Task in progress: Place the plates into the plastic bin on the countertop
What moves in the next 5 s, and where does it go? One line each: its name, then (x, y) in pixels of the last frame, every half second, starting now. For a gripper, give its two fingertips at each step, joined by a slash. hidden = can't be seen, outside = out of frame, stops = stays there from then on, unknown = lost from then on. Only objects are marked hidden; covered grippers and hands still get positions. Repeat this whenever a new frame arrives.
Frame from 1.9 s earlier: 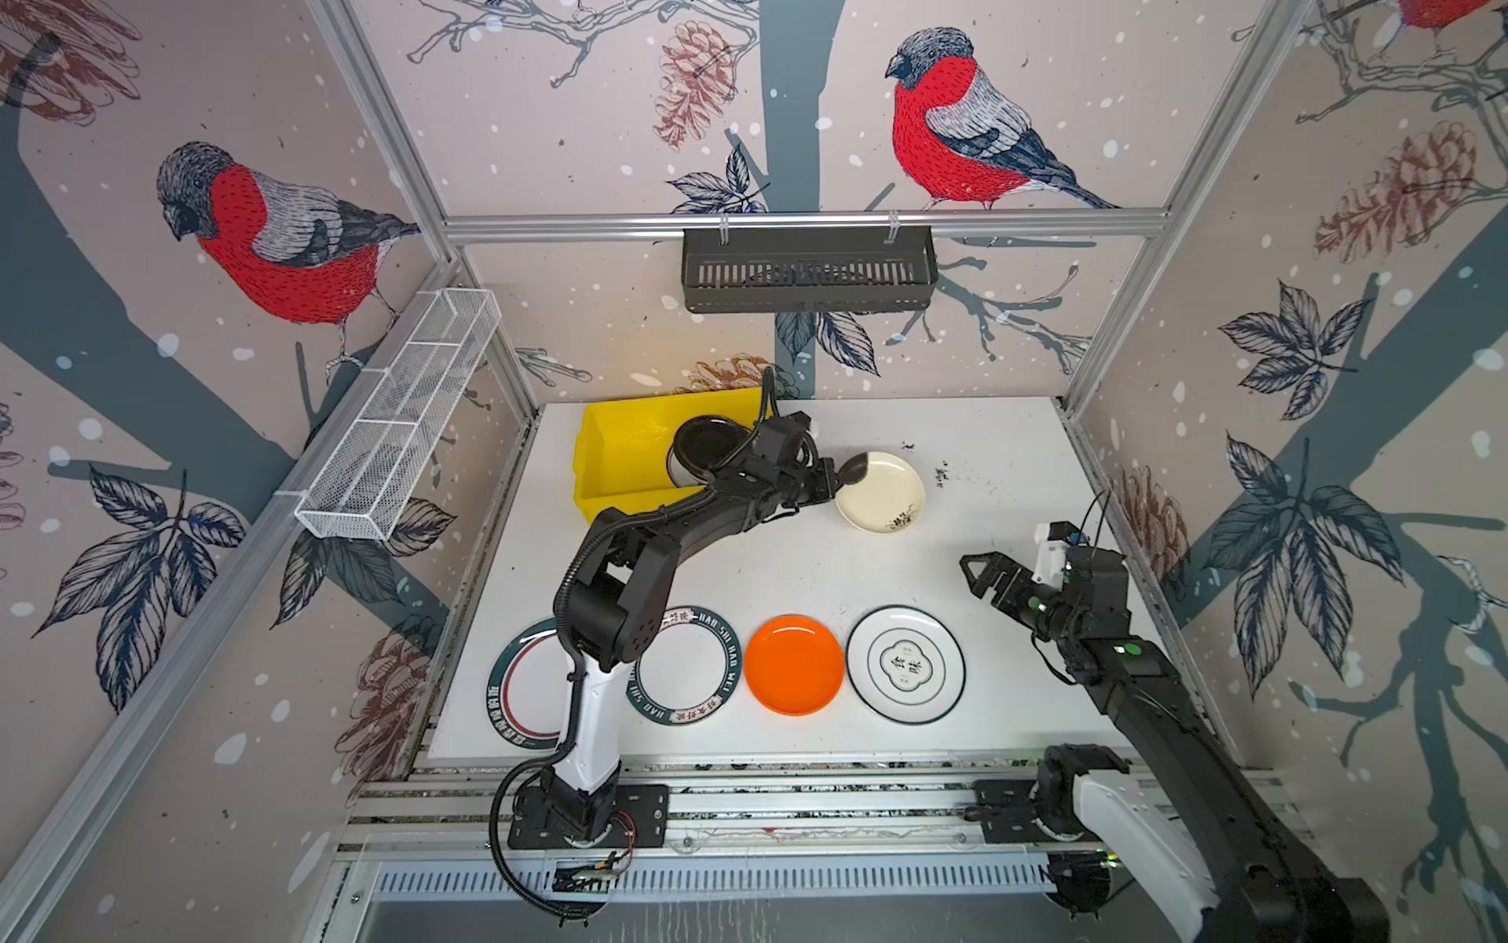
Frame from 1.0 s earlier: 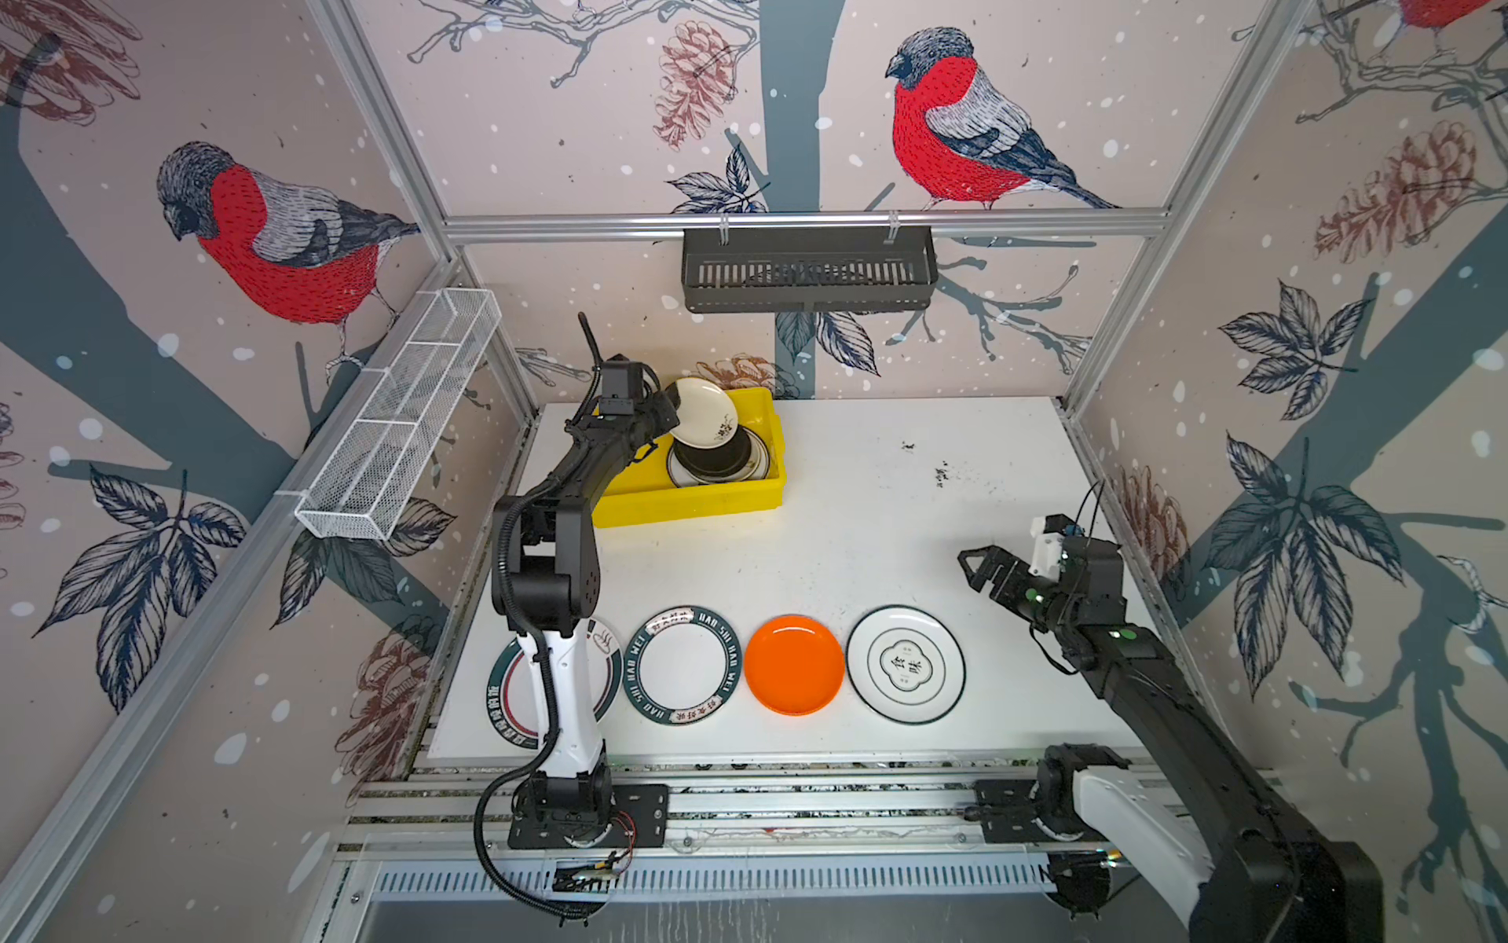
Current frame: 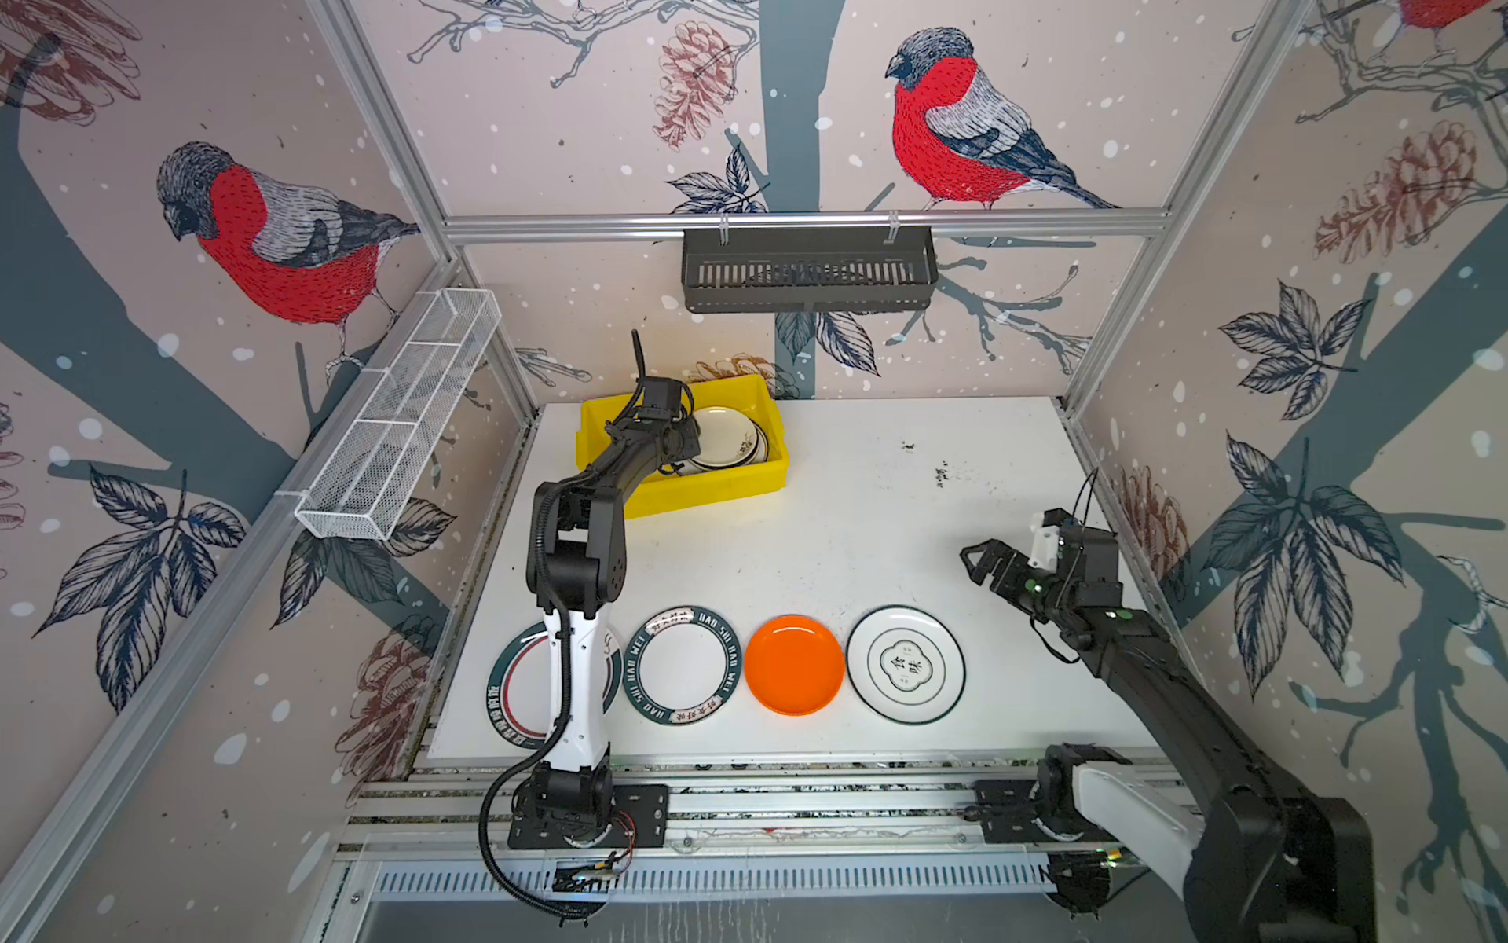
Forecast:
white plate with thin black rim: (905, 665) (905, 665) (905, 665) (905, 665) (905, 665) (901, 663) (898, 658) (895, 653) (900, 634) (903, 579) (903, 528)
robot's left gripper: (672, 445)/(685, 442) (649, 441)/(694, 431) (682, 472)/(731, 462) (735, 528)/(782, 522) (763, 530)/(807, 524) (767, 527)/(810, 520) (768, 527)/(811, 521) (773, 520)/(816, 514) (776, 519)/(818, 514) (777, 526)/(814, 519) (814, 520)/(836, 511)
robot's right gripper: (966, 550)/(1005, 574) (966, 560)/(1005, 585) (940, 616)/(977, 639) (937, 639)/(965, 658) (939, 653)/(958, 666) (942, 664)/(953, 672) (946, 665)/(951, 669) (948, 659)/(949, 660) (951, 643)/(952, 645) (955, 597)/(955, 598) (952, 553)/(953, 554)

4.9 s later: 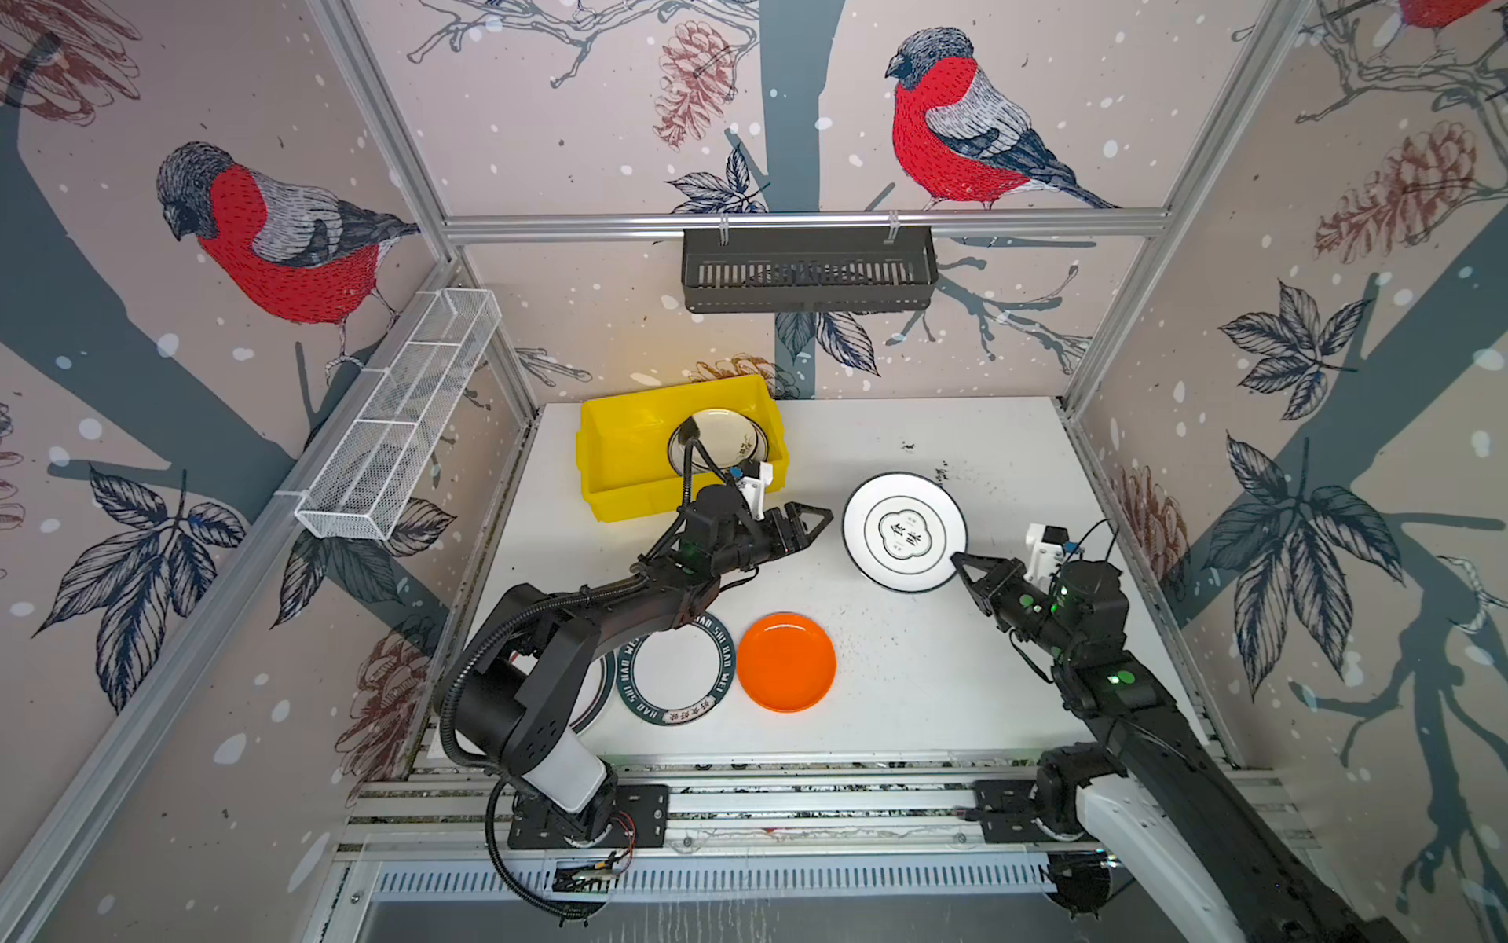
white plate with thin black rim: (905, 530) (896, 513) (909, 505) (907, 504) (900, 503) (890, 499) (878, 485) (758, 426) (705, 422) (705, 425) (714, 431)
robot's left gripper: (807, 525)/(831, 515) (833, 509)/(848, 498) (821, 496)/(839, 486) (826, 499)/(841, 488) (843, 495)/(851, 488) (849, 489)/(851, 488) (844, 478)/(845, 477) (719, 417)/(720, 416) (673, 417)/(676, 416) (677, 415)/(679, 414) (660, 432)/(701, 413)
robot's right gripper: (954, 557)/(955, 558) (946, 539)/(947, 540) (961, 532)/(961, 533) (960, 532)/(960, 533) (951, 527)/(951, 528) (939, 521)/(940, 522) (934, 511)/(949, 525) (948, 518)/(970, 532) (950, 524)/(975, 539) (954, 537)/(976, 553) (946, 551)/(969, 569)

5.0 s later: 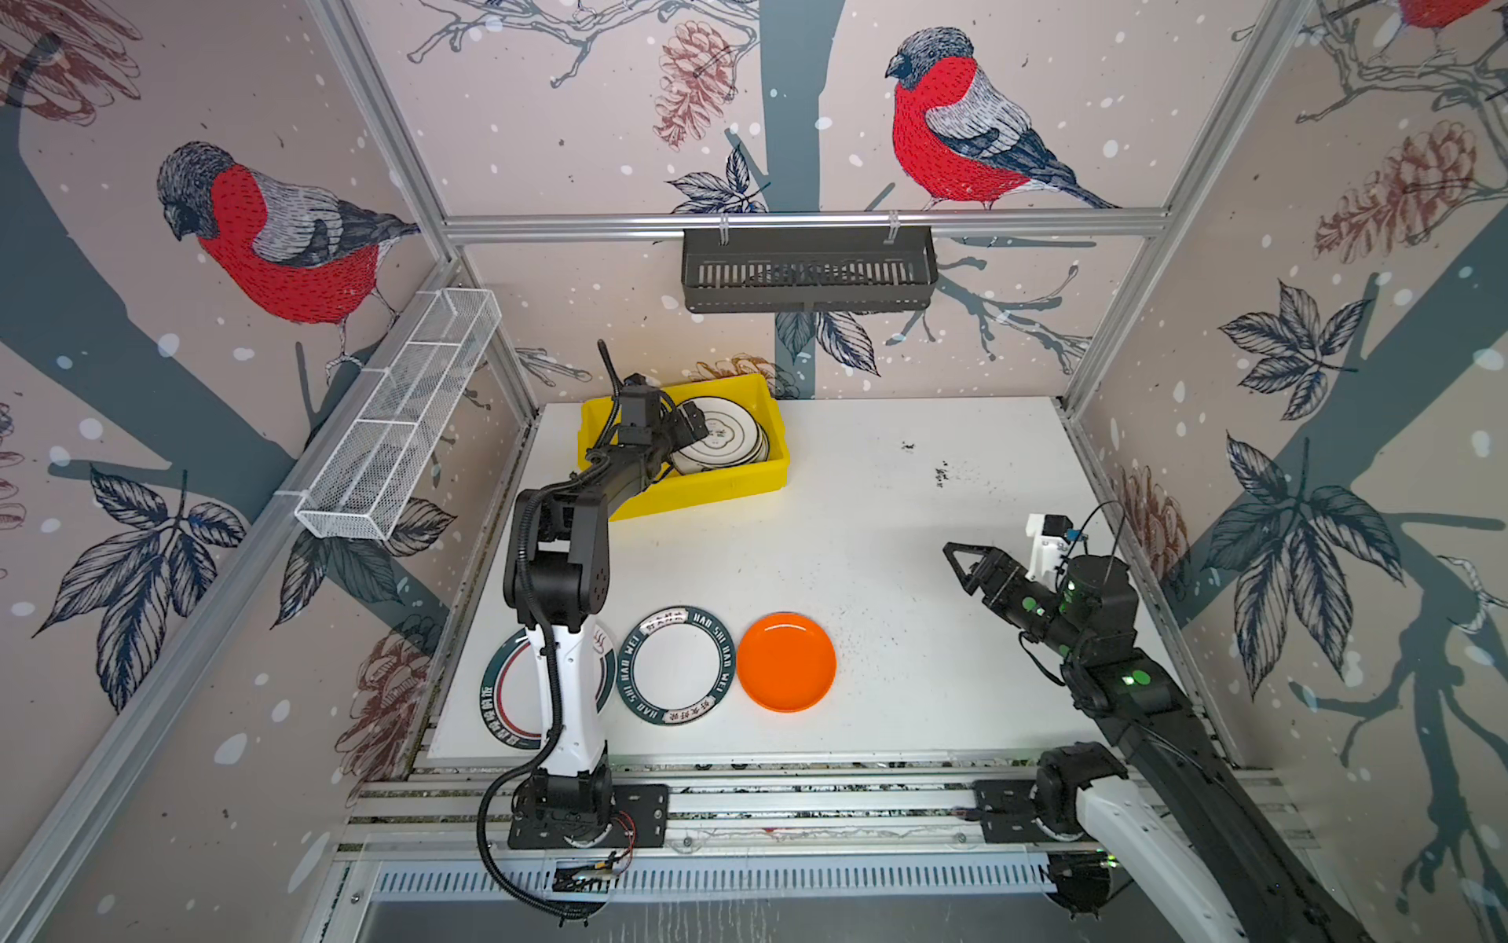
orange plate: (785, 660) (785, 660) (785, 660) (785, 660) (785, 660) (785, 660) (785, 660) (785, 661) (793, 648) (811, 599) (820, 560)
robot's left gripper: (661, 432)/(701, 413) (651, 449)/(697, 431) (664, 516)/(711, 501) (674, 531)/(719, 516) (680, 532)/(723, 517) (681, 534)/(725, 521) (682, 536)/(726, 523) (682, 535)/(725, 523) (682, 534)/(726, 524) (699, 530)/(739, 521) (758, 531)/(780, 524)
robot's right gripper: (948, 549)/(971, 566) (896, 590)/(925, 605) (852, 626)/(871, 631) (838, 647)/(854, 651) (830, 650)/(841, 653) (830, 657)/(837, 659) (824, 657)/(830, 659) (823, 658)/(827, 659) (833, 645)/(834, 645) (856, 602)/(858, 603) (857, 554)/(858, 555)

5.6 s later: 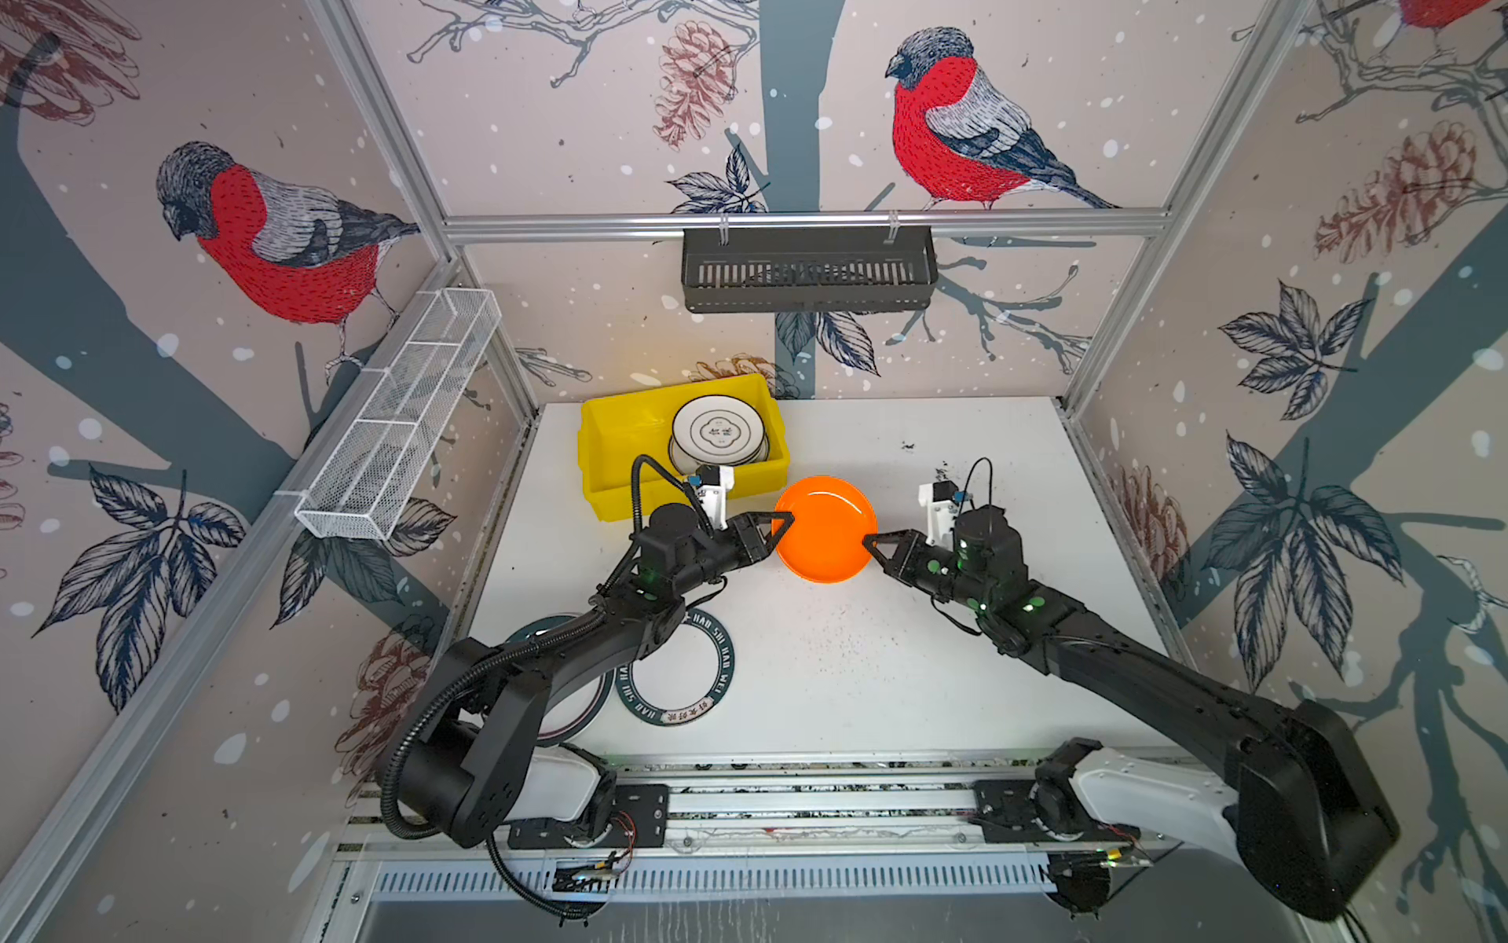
orange plate: (825, 528) (827, 521) (765, 449) (708, 417) (715, 425) stops
robot's left gripper: (783, 520)/(792, 517) (793, 513)/(795, 512) (729, 431)/(731, 430) (679, 416)/(682, 415) (667, 425)/(708, 408) (645, 446)/(693, 429) (624, 541)/(675, 520) (612, 568)/(663, 545) (617, 570)/(667, 548) stops
robot's right gripper: (866, 540)/(866, 541) (849, 535)/(869, 544) (892, 540)/(924, 552) (937, 560)/(972, 577) (927, 579)/(964, 597) (883, 600)/(923, 610) (792, 618)/(825, 614) (739, 636)/(757, 630) (726, 647)/(741, 641) (721, 656)/(733, 651) (719, 660)/(730, 656)

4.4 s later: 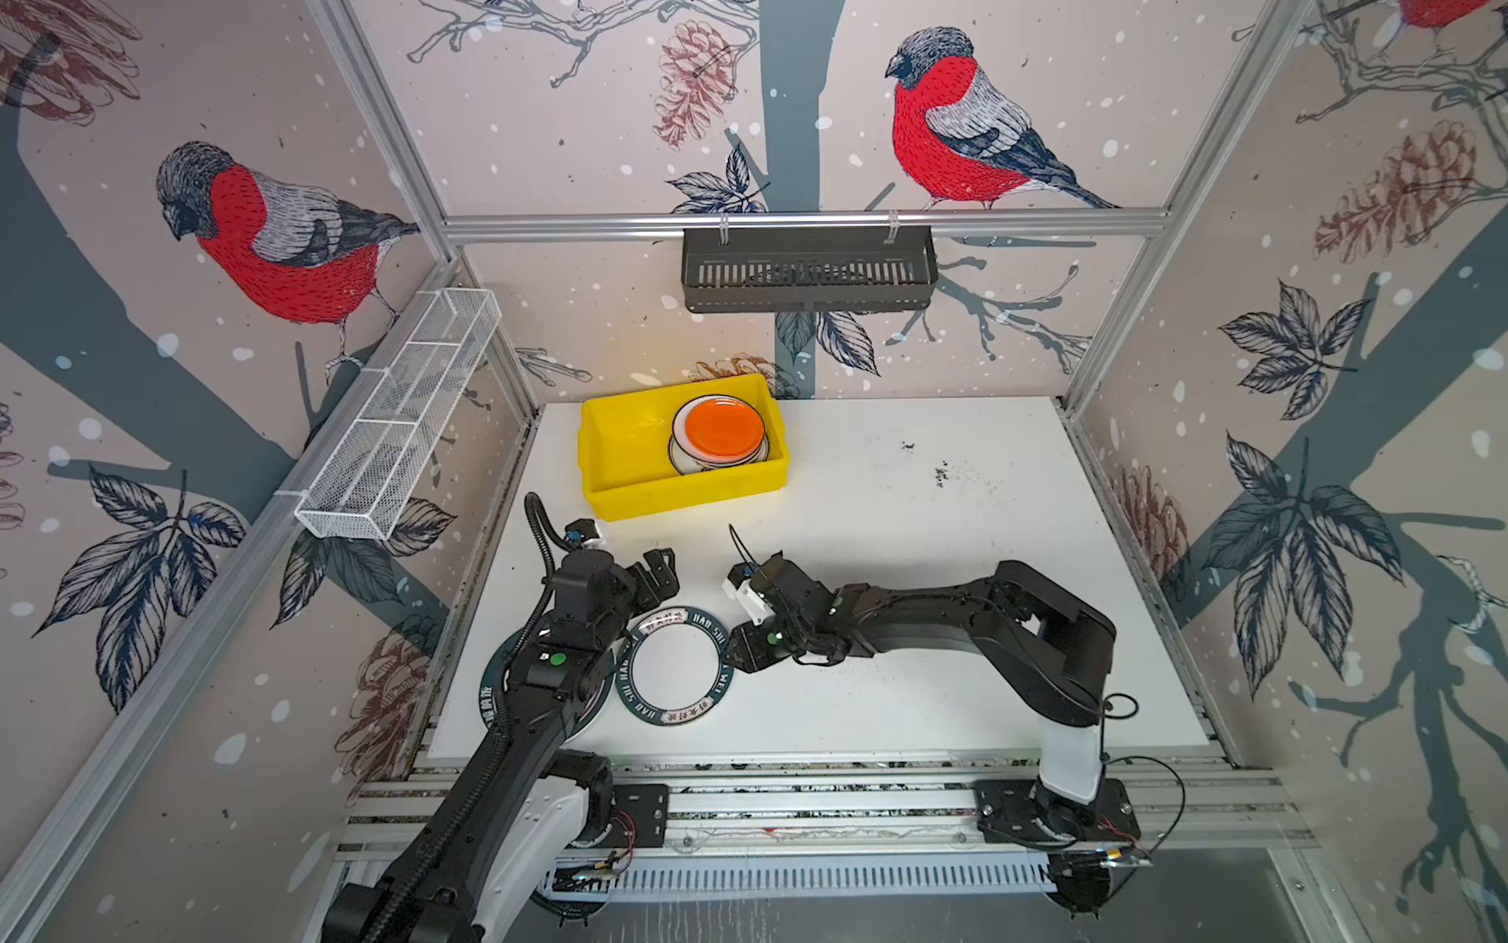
white plate with green lettered rim: (674, 665) (674, 665) (675, 668) (690, 670) (750, 617) (811, 568) (829, 538) (832, 535) (834, 528) (836, 530) (841, 512)
robot's left gripper: (621, 575)/(670, 553) (623, 575)/(672, 553) (625, 576)/(673, 555) (627, 578)/(675, 557) (644, 571)/(691, 555) (686, 563)/(728, 553) (747, 554)/(772, 548) (782, 537)/(796, 533) (794, 528)/(796, 528) (798, 526)/(799, 525) (802, 503)/(804, 503)
robot's right gripper: (722, 655)/(734, 651) (721, 660)/(732, 656) (723, 651)/(726, 651) (742, 639)/(743, 639) (801, 601)/(802, 602) (862, 569)/(863, 570) (885, 546)/(886, 547) (888, 546)/(888, 546) (888, 544)/(888, 544) (881, 538)/(897, 546) (893, 534)/(923, 545)

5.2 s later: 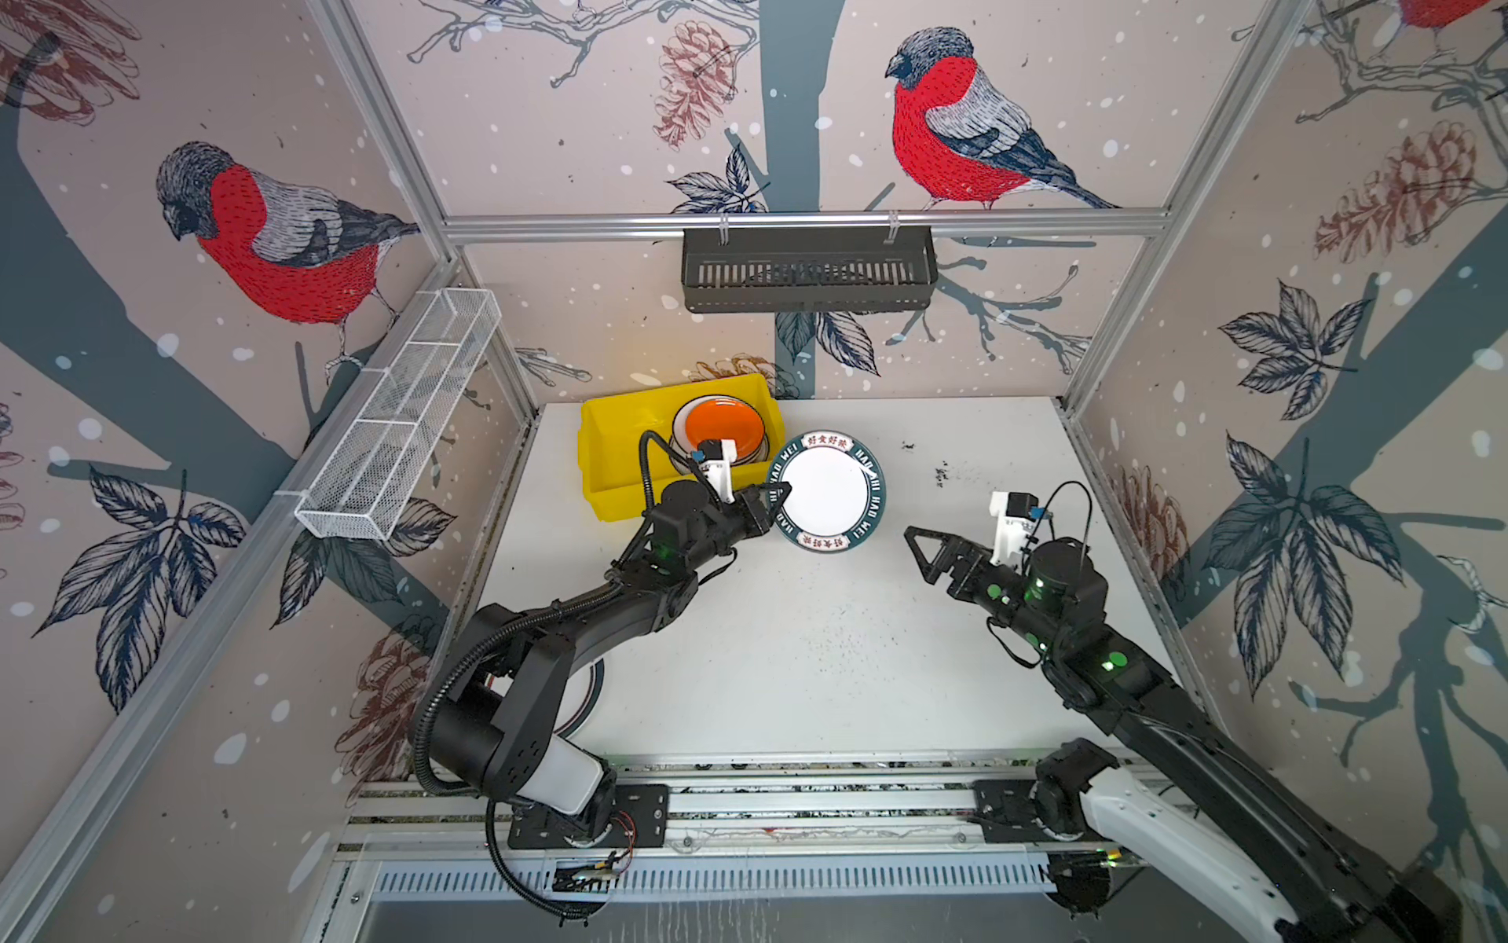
white plate with green lettered rim: (827, 490) (758, 431) (723, 417) (720, 428) stops
white plate with green and red rim: (535, 686) (535, 686) (535, 686) (535, 686) (535, 686) (535, 686) (535, 686) (535, 686) (535, 686) (551, 682) (577, 668)
robot's left gripper: (787, 486)/(789, 486) (725, 432)/(727, 432) (687, 405)/(689, 404) (676, 425)/(705, 412) (636, 438)/(684, 416) (595, 559)/(643, 535) (590, 631)/(635, 603) (582, 665)/(629, 627) (582, 662)/(628, 622) (589, 659)/(633, 620) (613, 632)/(655, 598)
robot's right gripper: (909, 534)/(941, 544) (929, 544)/(967, 556) (944, 543)/(984, 556) (952, 541)/(990, 555) (943, 542)/(979, 554) (926, 543)/(962, 550) (912, 553)/(946, 554) stops

